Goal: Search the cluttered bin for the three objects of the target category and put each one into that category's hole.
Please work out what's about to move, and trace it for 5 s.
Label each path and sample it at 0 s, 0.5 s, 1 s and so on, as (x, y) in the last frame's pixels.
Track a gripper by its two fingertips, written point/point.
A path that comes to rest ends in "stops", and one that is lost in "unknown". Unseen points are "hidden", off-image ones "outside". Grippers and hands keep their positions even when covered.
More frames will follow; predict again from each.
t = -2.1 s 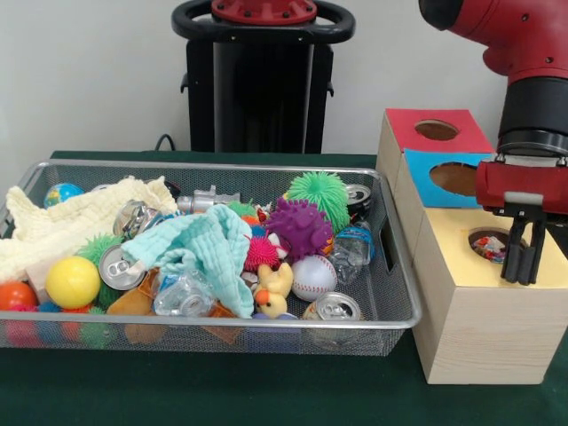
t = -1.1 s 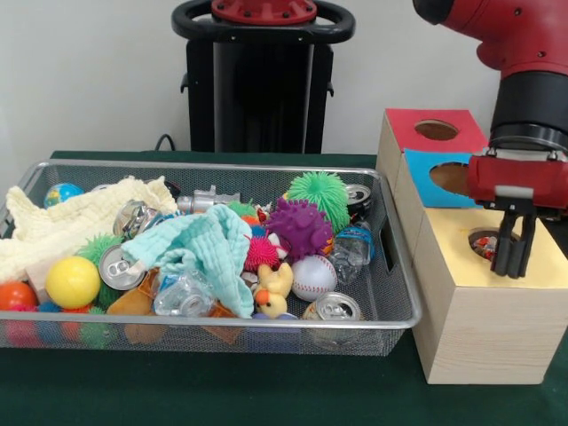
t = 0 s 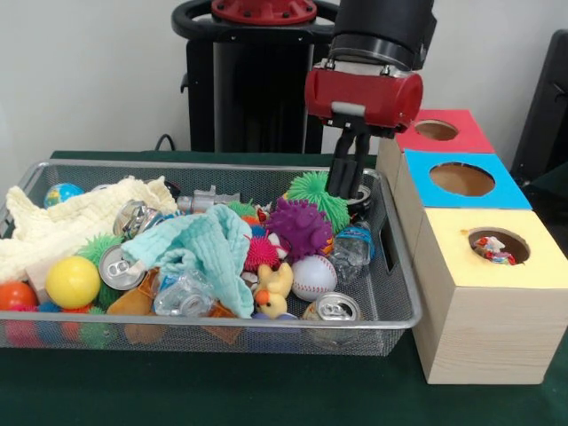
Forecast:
gripper: (334, 193)/(334, 193) (344, 212)/(344, 212) (350, 244)/(350, 244) (354, 251)/(318, 244) (354, 250)/(318, 243) (363, 249)/(327, 243) (338, 241)/(301, 235) (268, 221)/(230, 215) (261, 201)/(224, 193) (296, 199)/(261, 192) (316, 216)/(285, 212)

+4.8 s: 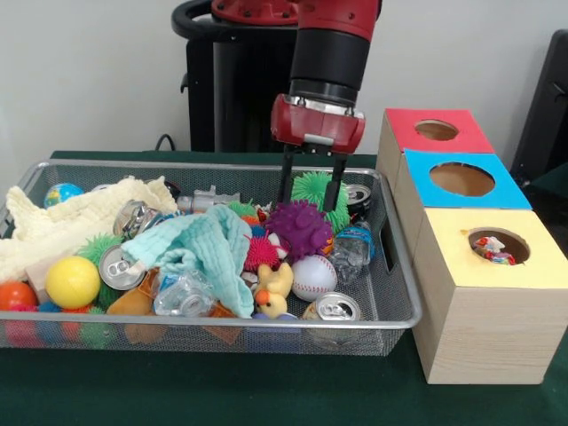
purple spiky monster toy: (299, 228) (290, 229) (280, 227) (273, 225) (272, 223) (265, 218) (266, 210) (269, 204) stops
gripper: (310, 202)/(276, 195) (309, 221)/(279, 218) (275, 218)/(245, 215) (258, 212)/(228, 207) (258, 212)/(228, 207) (251, 205)/(221, 199) (221, 201)/(191, 194) (177, 192)/(147, 183) (162, 186)/(132, 176) (156, 181)/(126, 172) (145, 184)/(115, 174)

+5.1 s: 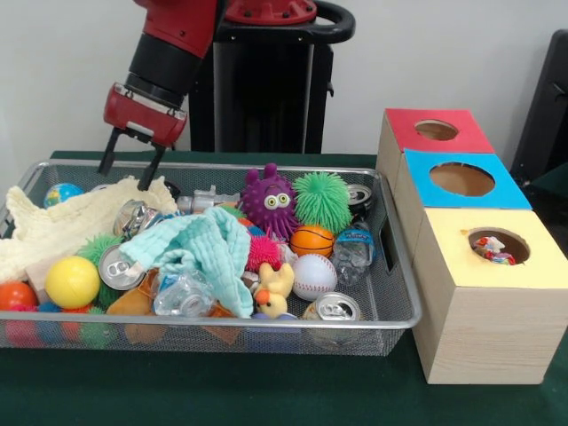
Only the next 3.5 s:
gripper: (134, 184)/(104, 173) (120, 188)/(91, 177) (114, 205)/(84, 194) (110, 216)/(81, 204) (107, 221)/(78, 209) (105, 238)/(78, 226) (93, 251)/(71, 237) (81, 258)/(63, 243)

